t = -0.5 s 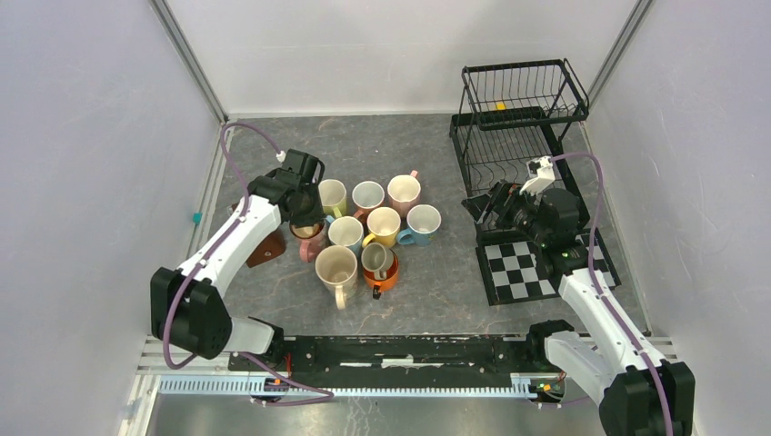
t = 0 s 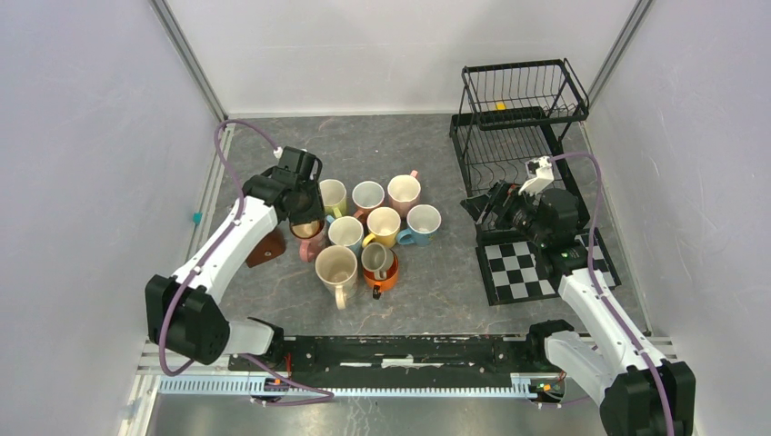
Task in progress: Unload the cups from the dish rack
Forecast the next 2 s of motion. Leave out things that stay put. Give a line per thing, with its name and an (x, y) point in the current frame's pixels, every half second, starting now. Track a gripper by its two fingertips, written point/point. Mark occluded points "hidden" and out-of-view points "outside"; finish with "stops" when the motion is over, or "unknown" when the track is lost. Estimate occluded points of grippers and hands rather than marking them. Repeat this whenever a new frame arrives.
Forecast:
robot's left gripper: (311, 220)/(322, 217) (302, 209)/(332, 202) (313, 196)/(343, 192) (316, 186)/(344, 185) (315, 186)/(343, 185)
robot's right gripper: (462, 202)/(486, 203) (461, 202)/(485, 203) (468, 186)/(493, 181) (479, 185)/(503, 171) (478, 185)/(502, 170)

